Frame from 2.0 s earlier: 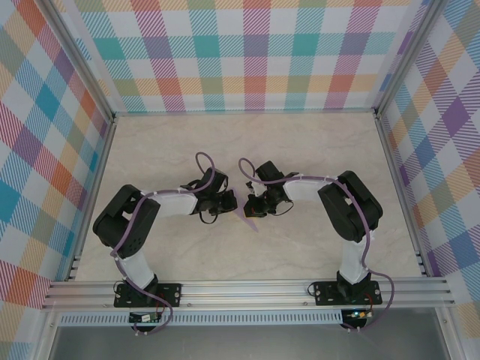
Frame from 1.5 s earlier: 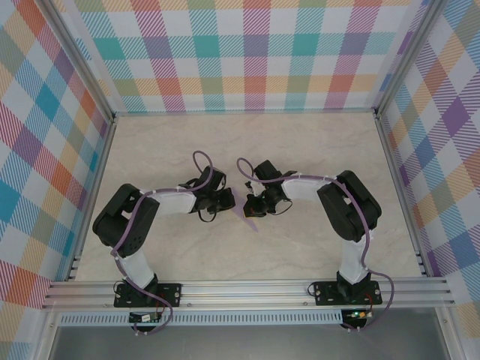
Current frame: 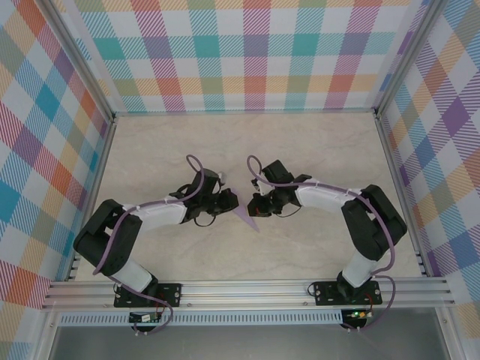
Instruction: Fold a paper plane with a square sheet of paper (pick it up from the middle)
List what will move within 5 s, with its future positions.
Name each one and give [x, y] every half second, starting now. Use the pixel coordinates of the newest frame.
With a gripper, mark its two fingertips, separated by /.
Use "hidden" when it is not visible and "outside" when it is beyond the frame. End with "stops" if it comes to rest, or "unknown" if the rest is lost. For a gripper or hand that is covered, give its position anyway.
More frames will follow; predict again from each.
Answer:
robot's left gripper: [237, 203]/[238, 203] [245, 212]/[246, 212] [247, 212]/[248, 212] [244, 216]/[245, 215] [240, 212]/[241, 212] [214, 195]/[214, 195] [200, 186]/[213, 179] [218, 200]/[239, 193] [225, 205]/[245, 200] [224, 206]/[238, 201] [233, 205]/[234, 205]
robot's right gripper: [248, 214]/[249, 214] [250, 222]/[251, 222] [251, 222]/[251, 222] [251, 222]/[251, 222] [251, 223]/[251, 223] [251, 223]/[251, 223] [245, 204]/[258, 204] [267, 194]/[291, 200] [273, 194]/[297, 201] stops

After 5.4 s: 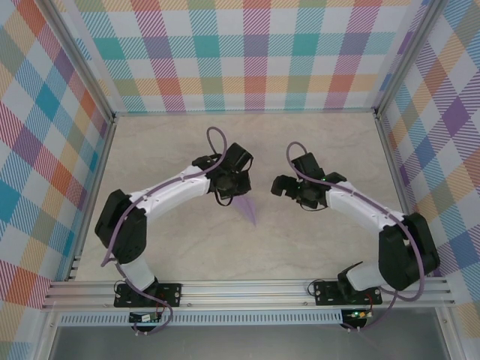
purple paper plane: [242, 200] [254, 201] [257, 204] [248, 209] [250, 209] [251, 209] stops
robot's left gripper: [242, 190]/[242, 190] [253, 194]/[253, 194] [245, 204]/[245, 204] [239, 209]/[239, 209] [240, 208]/[240, 208] [240, 208]/[240, 208] [240, 208]/[240, 208] [240, 208]/[240, 208] [241, 208]/[241, 208] [243, 207]/[243, 207] [238, 209]/[244, 206]
robot's right gripper: [277, 189]/[301, 198] [275, 181]/[293, 188] [263, 195]/[276, 200] [251, 205]/[264, 205] [248, 205]/[256, 205] [246, 208]/[257, 207] [248, 212]/[261, 211] [249, 212]/[265, 211] [249, 217]/[263, 217] [248, 221]/[259, 221] [255, 218]/[258, 218]

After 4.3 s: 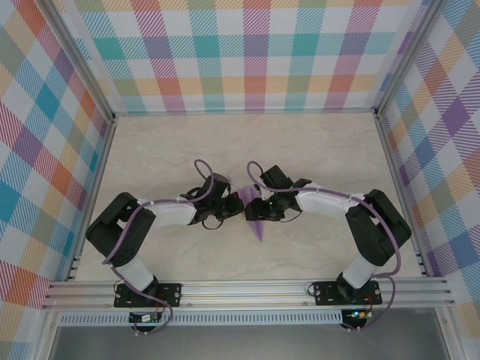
purple paper plane: [253, 209] [254, 208] [255, 207] [254, 208] [255, 208] [255, 202] [254, 195] [244, 174] stops
robot's left gripper: [243, 207]/[243, 207] [243, 207]/[244, 207] [217, 205]/[233, 196] [195, 210]/[218, 199] [190, 211]/[214, 200] [190, 211]/[214, 199] [190, 212]/[214, 200] [188, 212]/[212, 201] [187, 212]/[212, 201] [183, 198]/[208, 187] [148, 173]/[175, 161]
robot's right gripper: [247, 218]/[259, 218] [251, 221]/[259, 221] [257, 215]/[260, 214] [255, 217]/[260, 216] [258, 216]/[262, 215] [261, 215]/[262, 215] [260, 212]/[261, 211] [243, 180]/[246, 180] [244, 184]/[247, 184] [238, 174]/[253, 175] [290, 142]/[318, 148]

